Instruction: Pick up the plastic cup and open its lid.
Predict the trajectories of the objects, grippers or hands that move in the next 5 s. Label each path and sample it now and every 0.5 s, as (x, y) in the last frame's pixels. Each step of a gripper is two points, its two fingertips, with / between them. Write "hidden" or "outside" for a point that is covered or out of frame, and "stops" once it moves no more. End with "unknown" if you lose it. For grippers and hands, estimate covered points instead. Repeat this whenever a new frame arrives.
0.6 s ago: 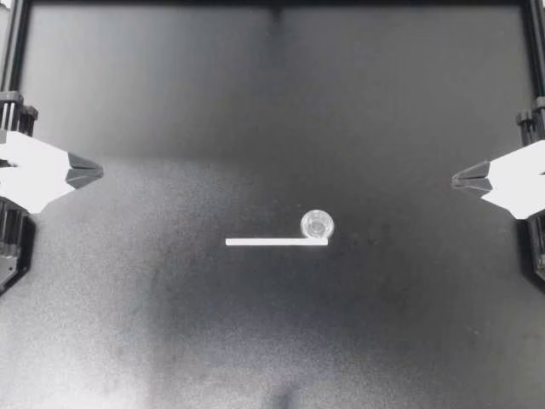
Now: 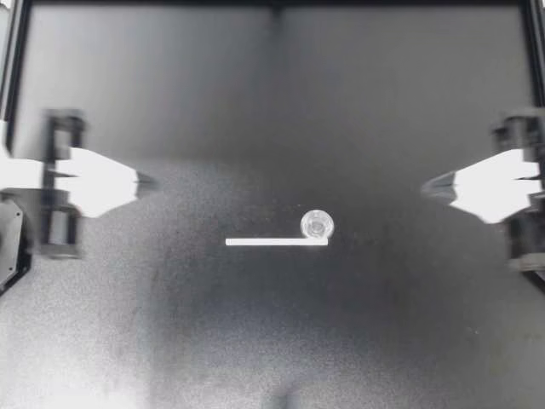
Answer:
clear plastic cup: (317, 226) (317, 226) (317, 226) (317, 226) (317, 226) (316, 226) (315, 232) (309, 228) (306, 228) (275, 208) (274, 206)
clear plastic lid: (318, 225) (318, 225) (318, 225) (318, 225) (318, 225) (318, 225) (327, 231) (321, 228) (315, 227) (280, 206) (278, 203)
robot's left gripper: (140, 188)/(140, 188) (222, 208)/(222, 208) (259, 219)/(259, 224) (283, 205)/(282, 250) (296, 211)/(295, 255) (300, 211)/(300, 255) (305, 211)/(305, 254) (306, 214)/(306, 252) (303, 222)/(303, 244) (266, 208)/(265, 233) (265, 207)/(262, 232)
robot's right gripper: (440, 186)/(440, 186) (380, 204)/(380, 203) (343, 216)/(343, 216) (327, 215)/(327, 215) (319, 224)/(319, 224) (328, 226)/(328, 226) (330, 229)/(330, 229) (324, 229)/(324, 229) (327, 219)/(327, 218) (350, 221)/(350, 219) (321, 247)/(314, 216)

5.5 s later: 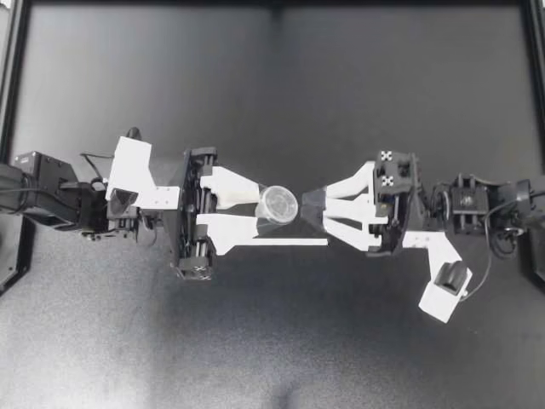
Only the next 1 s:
clear plastic lid: (280, 204) (281, 203) (245, 174)
robot's right gripper: (309, 219)/(311, 195) (302, 222)/(303, 198) (329, 196)/(343, 167)

